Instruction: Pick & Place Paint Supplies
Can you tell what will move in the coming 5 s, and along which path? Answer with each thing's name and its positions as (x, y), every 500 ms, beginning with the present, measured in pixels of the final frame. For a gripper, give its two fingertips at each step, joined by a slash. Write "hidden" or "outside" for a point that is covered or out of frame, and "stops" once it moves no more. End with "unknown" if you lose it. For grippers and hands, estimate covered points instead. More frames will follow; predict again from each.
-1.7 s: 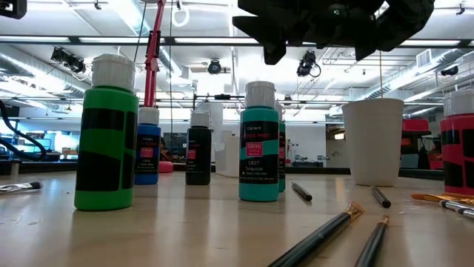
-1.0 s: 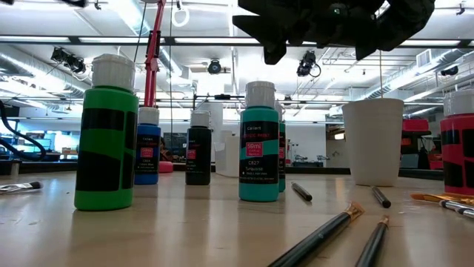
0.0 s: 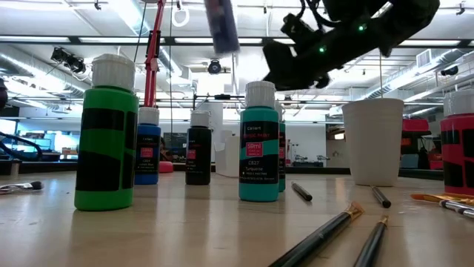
purple paint bottle: (221, 18) (255, 71) hidden hidden hidden hidden hidden hidden hidden hidden hidden
robot's left gripper: outside (268, 51)/(270, 48) (275, 94)/(279, 92) (272, 97)/(276, 95) (258, 29)/(260, 26) (207, 7)/(209, 4) (206, 8)/(207, 6) (204, 12)/(205, 10) stops
robot's right gripper: (261, 87)/(271, 88) (311, 76)/(321, 76) (311, 84)/(320, 86) (310, 83)/(320, 85) (303, 78)/(312, 81) (245, 53)/(253, 59) (213, 95)/(218, 98) (231, 125)/(232, 125) (242, 135)/(242, 135) (253, 140)/(253, 140) (262, 141)/(262, 141)

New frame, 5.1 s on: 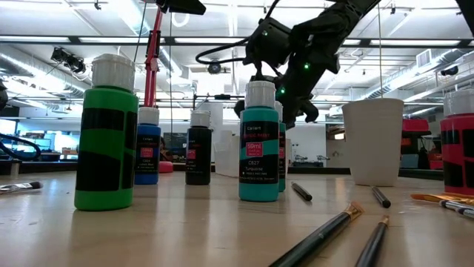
robot's right gripper: (262, 140)/(262, 140) (253, 114)/(253, 114) (269, 69)/(270, 69) (282, 76)/(283, 77) (280, 33)/(281, 34) (274, 42)/(274, 44) (287, 10)/(286, 12) outside outside (291, 15)/(290, 17) (288, 16)/(289, 26)

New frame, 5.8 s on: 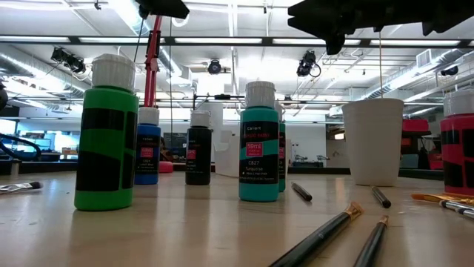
robot's left gripper: (186, 17)/(188, 13) (175, 35)/(174, 31) (172, 38)/(169, 33) (164, 30)/(158, 22) (157, 36)/(147, 28) (174, 61)/(165, 55) (162, 24)/(149, 15) (147, 16)/(126, 1) (145, 91)/(126, 83) (153, 78)/(136, 67) (135, 80)/(125, 67)
robot's right gripper: (289, 12)/(288, 22) (288, 13)/(288, 22) (287, 6)/(287, 16) outside outside outside outside outside outside outside outside

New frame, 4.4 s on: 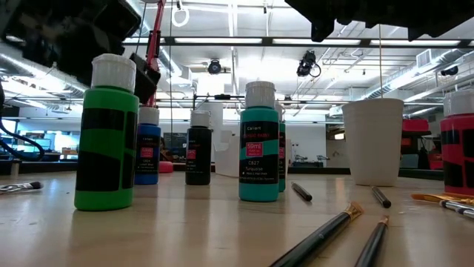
dark red paint bottle: hidden hidden hidden hidden hidden hidden hidden hidden hidden (234, 54) (227, 117)
robot's left gripper: (156, 90)/(139, 82) (133, 86)/(121, 71) (130, 105)/(126, 92) (138, 92)/(136, 77) (135, 93)/(129, 79) (129, 104)/(122, 92) (130, 122)/(120, 113) (123, 123)/(113, 116) (181, 52)/(173, 42) (234, 40)/(238, 36) (234, 114)/(238, 114)

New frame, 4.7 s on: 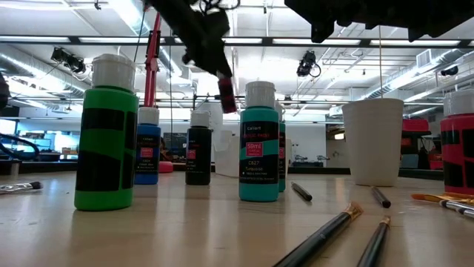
dark red paint bottle: (226, 92) (228, 134) hidden hidden hidden hidden hidden hidden hidden hidden hidden
blue paint bottle: (147, 146) (147, 146) (147, 146) (147, 146) (147, 146) (147, 146) (146, 146) (157, 135) (185, 107) (208, 92) (217, 127)
robot's left gripper: (227, 77)/(231, 75) (232, 131)/(236, 131) (236, 141)/(241, 142) (236, 116)/(242, 117) (203, 74)/(205, 65) (180, 63)/(171, 53) (161, 104)/(150, 97) (154, 123)/(143, 119) (163, 115)/(157, 112) (214, 61)/(213, 61) (220, 108)/(221, 108)
robot's right gripper: outside/(286, 1) outside outside outside/(286, 2) outside/(286, 12) (295, 4)/(287, 21) stops

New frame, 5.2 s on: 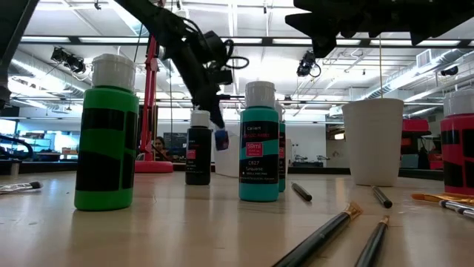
robot's left gripper: (220, 125)/(222, 126) (218, 129)/(220, 130) (226, 138)/(228, 139) (226, 136)/(229, 138) (228, 94)/(232, 91) (223, 55)/(216, 42) (215, 98)/(201, 90) (210, 121)/(200, 117) (211, 121)/(205, 115) (211, 122)/(205, 117) (213, 136)/(206, 134)
robot's right gripper: (295, 3)/(287, 19) (295, 3)/(287, 19) (295, 3)/(287, 20) (295, 4)/(287, 20) (296, 9)/(287, 25) stops

